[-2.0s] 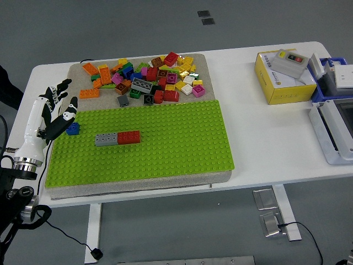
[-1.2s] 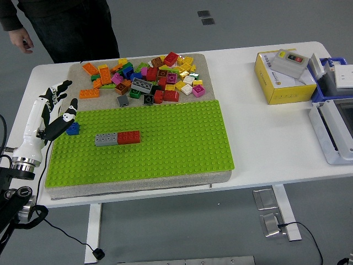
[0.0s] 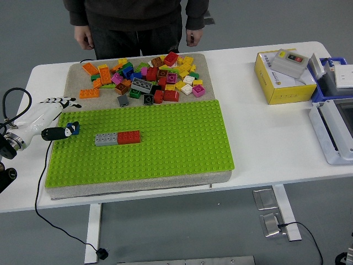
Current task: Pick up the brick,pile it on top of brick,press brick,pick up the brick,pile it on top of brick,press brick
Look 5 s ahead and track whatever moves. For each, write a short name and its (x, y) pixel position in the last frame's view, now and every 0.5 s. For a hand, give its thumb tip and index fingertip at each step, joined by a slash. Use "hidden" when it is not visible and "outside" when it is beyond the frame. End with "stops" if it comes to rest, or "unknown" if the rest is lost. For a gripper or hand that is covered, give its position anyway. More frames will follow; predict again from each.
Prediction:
blue square brick: (73, 129) (73, 129) (73, 129) (73, 129) (73, 129) (73, 130) (73, 130) (62, 124) (78, 121) (121, 125) (129, 131)
blue square brick: (127, 72) (127, 72) (127, 72) (127, 72) (127, 72) (127, 72) (127, 72) (128, 66) (76, 78) (70, 120) (75, 128)
white and black robot hand: (78, 123)/(81, 107) (83, 137)/(88, 122) (75, 132)/(79, 116) (70, 134)/(73, 118) (72, 135)/(75, 120) (73, 136)/(74, 123) (73, 135)/(74, 123) (61, 130)/(63, 118) (77, 126)/(78, 115) (121, 131)/(121, 118) (128, 138)/(130, 124)
human hand on the left: (92, 46)/(90, 49) (94, 53)/(90, 56) (92, 54)/(89, 57) (91, 53)/(88, 55) (95, 51)/(89, 52) (104, 62)/(100, 68) (110, 64)/(104, 67) (132, 57)/(128, 67) (81, 73)/(73, 83) (72, 115)/(62, 123) (74, 120)/(70, 130)
human hand on the right: (189, 44)/(192, 46) (180, 45)/(184, 47) (178, 46)/(181, 48) (178, 46)/(181, 48) (179, 46)/(182, 49) (179, 46)/(182, 48) (179, 46)/(182, 48) (180, 45)/(183, 47) (178, 45)/(181, 47) (175, 36)/(178, 39) (170, 34)/(173, 36)

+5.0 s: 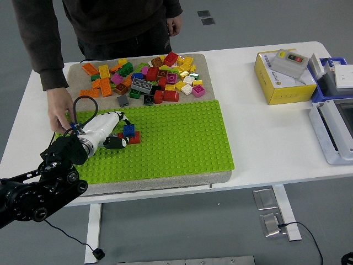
white and black robot hand: (128, 138)/(130, 124) (129, 139)/(131, 125) (130, 134)/(132, 121) (133, 137)/(135, 123) (132, 139)/(134, 125) stops
human hand on the left: (74, 120)/(70, 130) (74, 121)/(70, 131) (73, 121)/(62, 132) (70, 94)/(62, 102) (90, 97)/(81, 113) stops
human hand on the right: (170, 34)/(173, 36) (172, 33)/(174, 35) (170, 33)/(173, 35) (173, 38)/(175, 40) (175, 43)/(177, 45) stops

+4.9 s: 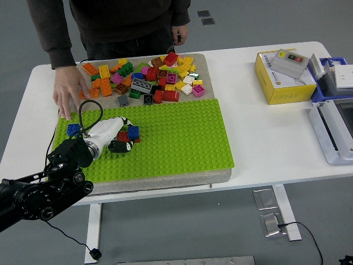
white and black robot hand: (132, 142)/(132, 126) (133, 142)/(133, 126) (133, 142)/(134, 126) (134, 141)/(133, 125) (133, 141)/(134, 124) (132, 141)/(134, 124) (132, 142)/(133, 125) (133, 141)/(133, 124) (134, 142)/(133, 123) (134, 137)/(131, 114) (133, 125)/(129, 105)

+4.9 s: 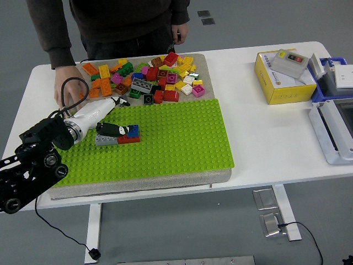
white and black robot hand: (133, 127)/(130, 105) (134, 114)/(128, 105) (135, 107)/(127, 107) (137, 119)/(130, 121) (140, 124)/(133, 126) (139, 123)/(132, 126) (137, 125)/(131, 127) (136, 127)/(131, 128) stops

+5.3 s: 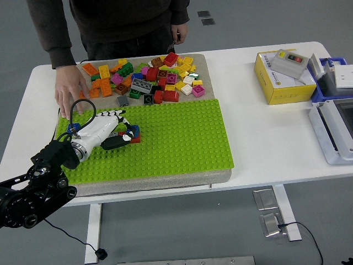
white and black robot hand: (135, 129)/(131, 130) (135, 129)/(131, 130) (135, 130)/(131, 130) (135, 132)/(132, 131) (135, 133)/(132, 132) (133, 132)/(130, 132) (130, 125)/(127, 126) (116, 108)/(113, 108) (107, 110)/(106, 110) (108, 123)/(107, 121) (108, 123)/(106, 120)
human hand on the left: (89, 99)/(81, 114) (89, 97)/(81, 114) (78, 64)/(72, 79) (79, 54)/(83, 81) (82, 76)/(84, 102) (86, 88)/(82, 112) (87, 88)/(82, 111) (81, 46)/(74, 64) (56, 33)/(51, 43) (36, 48)/(32, 53) outside

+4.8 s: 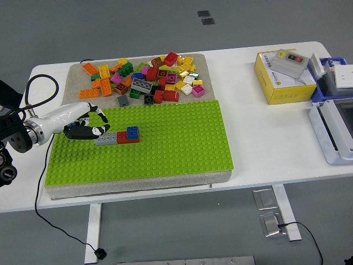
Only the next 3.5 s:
white and black robot hand: (109, 125)/(107, 121) (107, 120)/(105, 117) (102, 88)/(100, 84) (94, 80)/(98, 75) (120, 108)/(125, 106) (121, 108)/(125, 108) (120, 94)/(119, 93) (111, 110)/(108, 105)

